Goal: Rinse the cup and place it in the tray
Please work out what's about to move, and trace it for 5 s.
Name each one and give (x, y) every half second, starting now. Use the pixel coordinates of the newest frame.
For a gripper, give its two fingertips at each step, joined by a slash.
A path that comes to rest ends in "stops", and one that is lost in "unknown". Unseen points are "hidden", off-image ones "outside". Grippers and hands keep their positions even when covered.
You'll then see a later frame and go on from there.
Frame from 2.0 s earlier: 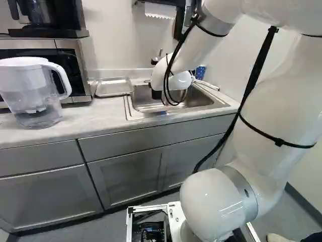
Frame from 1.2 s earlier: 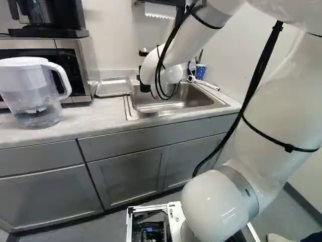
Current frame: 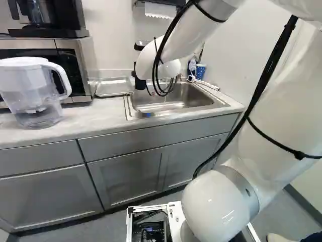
black gripper with orange tips: (134, 74)/(147, 74) (135, 72)/(147, 75) (136, 70)/(147, 77) (137, 69)/(146, 78) (139, 68)/(144, 80) (141, 68)/(143, 80) (142, 68)/(141, 80) stops

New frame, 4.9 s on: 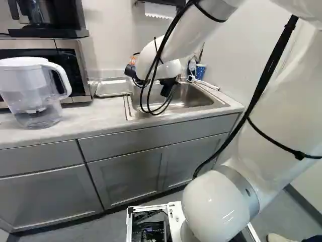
dark blue cup: (140, 75) (140, 75) (140, 75) (140, 75) (140, 75) (141, 75) (141, 75) (141, 75) (140, 75) (139, 74) (133, 74)
black gripper with orange tips: (145, 69)/(139, 80) (144, 69)/(140, 81) (143, 68)/(141, 81) (141, 68)/(143, 80) (139, 68)/(144, 80) (138, 69)/(145, 79) (137, 70)/(147, 77) (135, 71)/(147, 76) (134, 72)/(147, 74) (132, 73)/(145, 73) (126, 72)/(139, 72)

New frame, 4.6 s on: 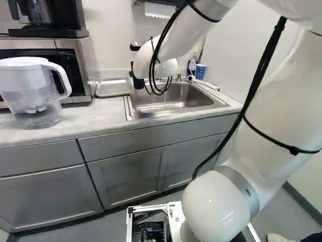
dark blue cup: (138, 74) (131, 73) (124, 73) (118, 74) (118, 78) stops
black gripper with orange tips: (132, 73)/(145, 73) (124, 72)/(138, 72) (117, 72)/(131, 71) (111, 73)/(125, 73) (110, 76)/(125, 75) (108, 75)/(127, 74) (107, 72)/(129, 70) (106, 68)/(131, 67) (107, 64)/(132, 63) (110, 59)/(135, 57) (115, 52)/(141, 51)

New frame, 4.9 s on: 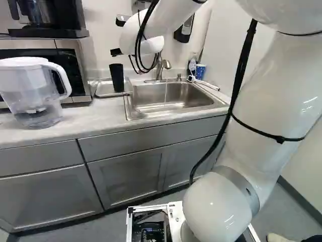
black gripper with orange tips: (114, 53)/(139, 51) (121, 48)/(146, 47) (128, 44)/(154, 43) (136, 39)/(160, 38) (139, 39)/(163, 39) (140, 41)/(164, 41) (140, 43)/(163, 44) (139, 45)/(163, 46) (139, 47)/(163, 48) (140, 48)/(164, 49) (141, 48)/(166, 49)

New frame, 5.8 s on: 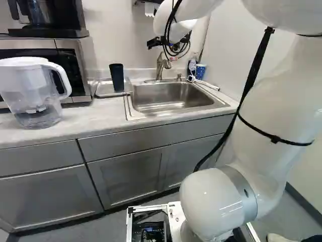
dark blue cup: (117, 78) (117, 78) (117, 78) (117, 78) (117, 78) (117, 78) (118, 77) (119, 76) (121, 74) (128, 72) (134, 69)
black gripper with orange tips: (148, 48)/(174, 49) (152, 55)/(177, 56) (154, 66)/(177, 67) (156, 78)/(180, 79) (158, 84)/(182, 84) stops

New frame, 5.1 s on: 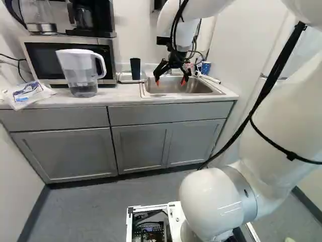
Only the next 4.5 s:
black gripper with orange tips: (158, 86)/(182, 86) (158, 86)/(182, 86) (158, 86)/(182, 86) (158, 86)/(182, 86) (158, 87)/(182, 87) (158, 87)/(182, 87) (158, 90)/(181, 89) (158, 93)/(181, 92) (158, 96)/(182, 96) (159, 100)/(186, 99)

